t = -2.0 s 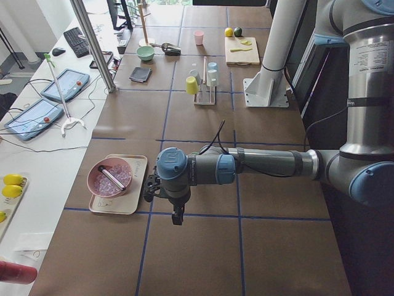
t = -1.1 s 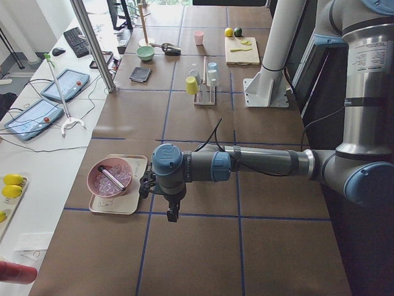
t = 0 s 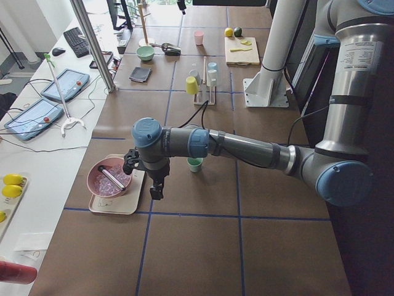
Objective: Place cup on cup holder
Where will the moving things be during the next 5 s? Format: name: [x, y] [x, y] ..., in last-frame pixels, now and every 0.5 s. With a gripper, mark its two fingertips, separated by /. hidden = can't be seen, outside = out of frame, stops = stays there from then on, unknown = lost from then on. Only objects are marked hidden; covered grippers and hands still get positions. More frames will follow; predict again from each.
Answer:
pink cup: [199, 38] [199, 38] [199, 38] [199, 38] [199, 38] [199, 38] [199, 38] [199, 38] [196, 36] [192, 33] [189, 29]
robot's left gripper: [162, 197]/[167, 176] [154, 173]/[160, 154] [151, 150]/[159, 135] [163, 143]/[171, 129] [175, 147]/[182, 133] [175, 150]/[182, 136] [176, 160]/[182, 146] [176, 164]/[182, 150] [176, 166]/[181, 152] [183, 169]/[186, 155] [189, 168]/[191, 154]
robot's right gripper: [185, 15]/[186, 10] [185, 24]/[186, 18] [188, 31]/[189, 25] [192, 36]/[193, 31] [194, 39]/[195, 34] [196, 41]/[196, 36] [198, 43]/[198, 38] [200, 44]/[199, 38] [201, 43]/[200, 38] [195, 37]/[195, 33] [190, 32]/[189, 29]

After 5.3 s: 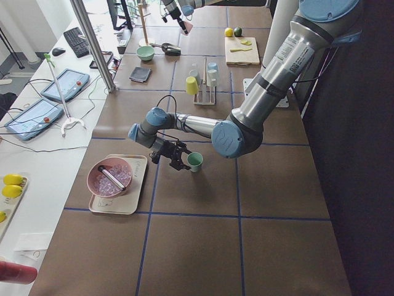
green cup: [195, 162] [195, 162] [195, 162] [196, 160] [189, 151] [179, 135] [170, 122] [162, 113] [162, 109] [163, 95] [164, 77]
pink cup: [187, 28] [182, 28] [177, 28] [175, 28] [173, 27] [171, 25] [171, 25] [173, 28] [180, 38] [184, 44] [188, 48]
robot's left gripper: [191, 169]/[193, 155] [194, 171]/[196, 157] [197, 173]/[199, 159] [200, 170]/[201, 160] [194, 162]/[195, 152] [179, 145]/[182, 134] [165, 130]/[172, 120] [155, 120]/[165, 112] [155, 113]/[166, 107] [154, 93]/[165, 88] [160, 81]/[170, 75]
robot's right gripper: [188, 34]/[186, 32] [185, 32]/[181, 31] [180, 32]/[174, 32] [179, 33]/[172, 34] [179, 32]/[170, 33] [177, 29]/[168, 29] [175, 26]/[166, 26] [175, 32]/[166, 31] [182, 42]/[173, 41] [188, 48]/[178, 45] [190, 53]/[180, 49]

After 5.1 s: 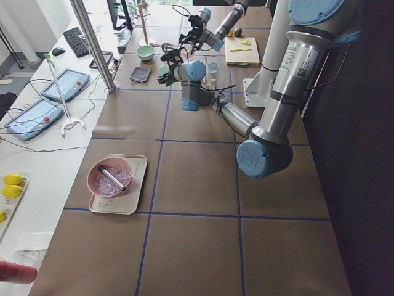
green cup: [164, 73] [180, 65] [194, 60] [203, 65] [206, 66] [208, 67] [209, 68] [211, 70] [212, 71] [213, 78] [214, 86]
pink cup: [189, 49] hidden hidden [195, 60] [195, 62] [195, 65] [195, 68] stops
robot's left gripper: [160, 79]/[170, 73] [169, 66]/[179, 60] [190, 64]/[200, 58] [197, 68]/[208, 63] [201, 70]/[211, 66] [205, 69]/[215, 64] [204, 70]/[214, 66] [207, 71]/[216, 67] [207, 74]/[216, 70] stops
robot's right gripper: [191, 54]/[180, 50] [195, 58]/[185, 55] [198, 63]/[188, 61] [199, 63]/[188, 60] [199, 63]/[189, 60] [201, 63]/[187, 59] [199, 62]/[186, 58] [196, 64]/[183, 60] [190, 67]/[177, 62] [184, 68]/[171, 64] [179, 67]/[167, 63]

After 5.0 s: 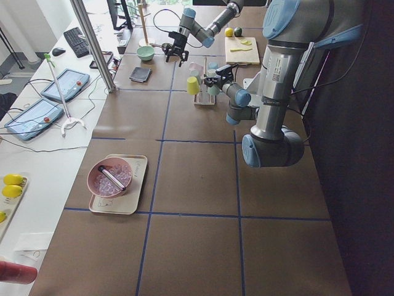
robot's left gripper: [205, 75]/[218, 69] [201, 63]/[214, 57] [190, 56]/[204, 51] [174, 72]/[188, 67] [162, 96]/[176, 88] [168, 125]/[179, 113] [175, 160]/[180, 143] [180, 187]/[183, 167] [188, 219]/[189, 195] [197, 234]/[197, 209] [193, 230]/[194, 205]
robot's right gripper: [179, 67]/[167, 63] [174, 61]/[163, 56] [173, 53]/[164, 48] [179, 44]/[173, 40] [179, 25]/[178, 20] [184, 6]/[184, 2] [195, 1]/outside stops

